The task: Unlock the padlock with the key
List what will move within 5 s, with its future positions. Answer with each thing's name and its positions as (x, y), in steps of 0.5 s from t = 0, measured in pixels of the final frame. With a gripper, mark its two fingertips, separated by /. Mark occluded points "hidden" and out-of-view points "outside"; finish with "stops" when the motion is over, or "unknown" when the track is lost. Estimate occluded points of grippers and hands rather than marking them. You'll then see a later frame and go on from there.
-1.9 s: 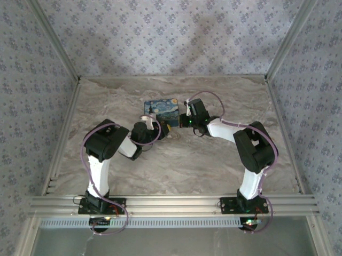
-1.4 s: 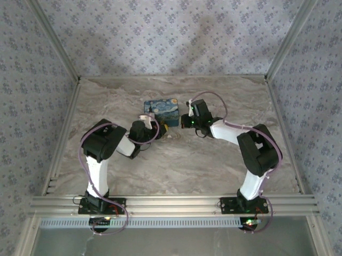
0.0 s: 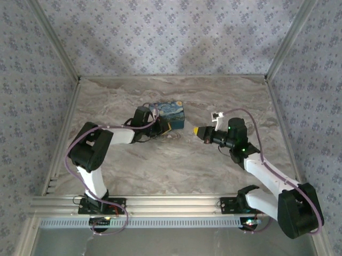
blue Starry Night tin box: (167, 116) (168, 115) (169, 114) (170, 114) (172, 113) stops
small silver key: (192, 129) (190, 128) (189, 121) (189, 123) (181, 129) (178, 128) (175, 128) (175, 127) (174, 126) stops
robot's left gripper: (169, 129)/(170, 128) (170, 128)/(171, 127) (171, 125)/(172, 125) (172, 123)/(173, 123) (173, 123)/(173, 122) (173, 123)/(174, 122) (174, 122)/(174, 121) (174, 122)/(174, 121) (173, 122)/(174, 121) stops
robot's right gripper: (194, 129)/(194, 129) (190, 132)/(191, 132) (191, 121)/(191, 121) (191, 124)/(191, 124) (183, 130)/(183, 130) (178, 130)/(178, 130) (177, 129)/(177, 129) (176, 129)/(176, 129) (177, 128)/(177, 128) (177, 126)/(177, 126) (177, 125)/(177, 125)

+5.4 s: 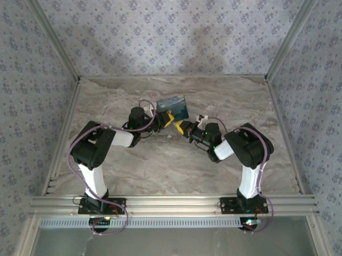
small silver key: (175, 123) (175, 122) (174, 121) (174, 125) (173, 130) (173, 132) (173, 133) (174, 133) hidden hidden hidden
robot's left gripper: (173, 119)/(173, 118) (173, 118)/(174, 117) (173, 118)/(174, 117) (173, 118)/(174, 118) (173, 125)/(174, 125) stops
robot's right gripper: (177, 123)/(177, 124) (176, 121)/(176, 122) (176, 120)/(176, 121) (176, 121)/(176, 122) (184, 135)/(185, 140) (185, 129)/(193, 134) (181, 138)/(194, 136) (175, 140)/(183, 136) (172, 134)/(180, 130) (173, 131)/(178, 129) (174, 131)/(176, 129)

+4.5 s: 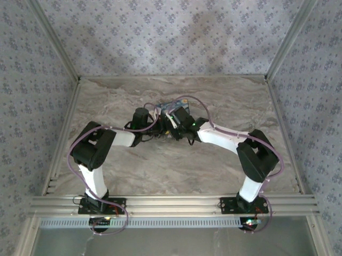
robot's left gripper: (175, 127)/(175, 126) (174, 126)/(175, 125) (174, 131)/(174, 131) (175, 135)/(178, 132) (169, 138)/(173, 135) (156, 129)/(162, 126) (153, 121)/(158, 117) stops
robot's right gripper: (173, 132)/(178, 129) (174, 131)/(176, 129) (177, 136)/(183, 133) (182, 140)/(188, 138) (182, 139)/(189, 137) (176, 144)/(184, 141) (169, 139)/(178, 135) (171, 141)/(179, 138) (171, 141)/(177, 139) (174, 141)/(174, 140) (178, 141)/(179, 141)

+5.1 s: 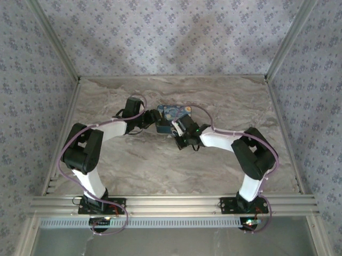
robot's left gripper: (155, 121)/(160, 117) (155, 120)/(160, 116) (155, 120)/(161, 116) (156, 120)/(161, 116) (156, 120)/(161, 116) (156, 121)/(161, 116) (148, 122)/(153, 117) (138, 124)/(146, 120) (126, 132)/(141, 125) stops
robot's right gripper: (179, 140)/(179, 140) (178, 142)/(178, 142) (176, 141)/(176, 140) (174, 140)/(174, 140) (173, 138)/(173, 138) (168, 138)/(168, 137) (169, 135)/(170, 135) (185, 128)/(186, 128) (212, 126)/(212, 126) (219, 134)/(220, 134) (217, 134)/(220, 134)

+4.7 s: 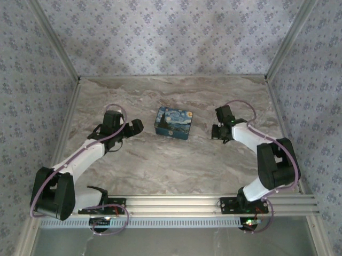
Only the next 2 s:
robot's left gripper: (124, 131)/(140, 125) (123, 131)/(138, 125) (108, 126)/(125, 119) (88, 129)/(106, 123) (96, 126)/(114, 124)
robot's right gripper: (219, 134)/(219, 134) (217, 133)/(221, 134) (216, 124)/(235, 127) (232, 123)/(251, 126) (234, 123)/(253, 126)

